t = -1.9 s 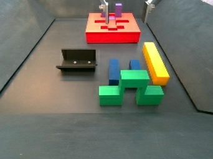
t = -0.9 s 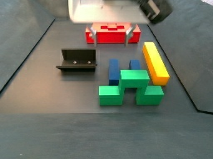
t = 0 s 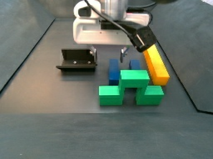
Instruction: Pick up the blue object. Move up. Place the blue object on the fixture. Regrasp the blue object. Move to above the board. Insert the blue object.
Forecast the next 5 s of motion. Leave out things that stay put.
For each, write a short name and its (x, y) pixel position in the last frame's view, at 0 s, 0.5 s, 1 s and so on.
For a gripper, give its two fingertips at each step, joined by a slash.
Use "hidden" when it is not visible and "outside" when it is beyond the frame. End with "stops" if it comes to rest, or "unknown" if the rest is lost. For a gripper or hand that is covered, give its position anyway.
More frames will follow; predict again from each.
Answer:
blue U-shaped block: (125, 72) (125, 72) (125, 72) (125, 72) (125, 72) (126, 72) (127, 72) (127, 71) (127, 70) (128, 62) (128, 57)
gripper: (96, 60)/(119, 61) (100, 63)/(124, 64) (101, 65)/(124, 66) (101, 65)/(125, 66) (102, 63)/(124, 64) (103, 66)/(126, 67) (110, 65)/(120, 65) (107, 62)/(118, 62) (109, 63)/(119, 63) (109, 56)/(119, 56) (109, 52)/(120, 52)

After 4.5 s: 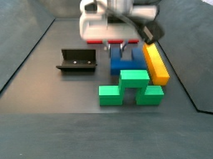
blue U-shaped block: (128, 62) (128, 57) (117, 40) (106, 39) (95, 38) (88, 38) (82, 40) (75, 45) (72, 49) (73, 48) (75, 49)
gripper: (109, 56)/(119, 56) (109, 52)/(120, 52) (97, 33)/(109, 33) (87, 24)/(100, 24) (77, 25)/(89, 26) (71, 29)/(82, 28) (64, 32)/(76, 31) (58, 34)/(69, 34) (57, 38)/(68, 39) (58, 36)/(69, 37) (60, 39)/(71, 40)

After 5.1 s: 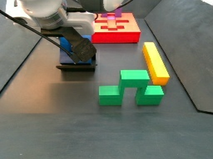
gripper: (60, 39)/(71, 40) (54, 39)/(77, 40) (50, 27)/(75, 28) (52, 22)/(75, 22) (55, 18)/(77, 19) (53, 16)/(76, 18) (48, 17)/(72, 19) (46, 19)/(71, 22) (45, 25)/(71, 28) (46, 28)/(72, 31) (51, 28)/(76, 29)

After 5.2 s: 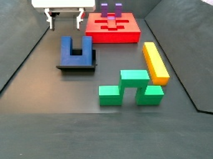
blue U-shaped block: (77, 51) (77, 51) (77, 51) (77, 51) (78, 51) (80, 51) (82, 50) (84, 49) (85, 49) (84, 39) (83, 27)
gripper: (52, 29)/(77, 29) (55, 30)/(79, 29) (58, 36)/(82, 34) (55, 41)/(80, 38) (57, 44)/(81, 41) (60, 47)/(83, 44) (60, 47)/(83, 43) (68, 46)/(78, 44) (68, 46)/(79, 44) (70, 46)/(80, 44) (64, 22)/(76, 20)

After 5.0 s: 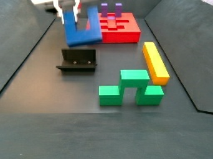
blue U-shaped block: (83, 27) (81, 1) hidden hidden hidden hidden hidden hidden (112, 1) (112, 7) (113, 12)
gripper: (64, 22)/(76, 20) outside outside outside outside outside outside outside outside outside (98, 6)/(108, 7)

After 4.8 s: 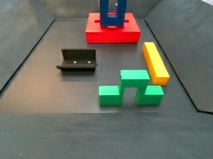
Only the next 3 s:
blue U-shaped block: (113, 12) (113, 13) (114, 14) (114, 15) (113, 16) (113, 20) (113, 25)
gripper: (98, 5)/(107, 6) (98, 6)/(108, 7) (99, 8)/(108, 8) (99, 9)/(108, 9) (99, 9)/(108, 9) (98, 12)/(107, 12) (99, 20)/(107, 21)

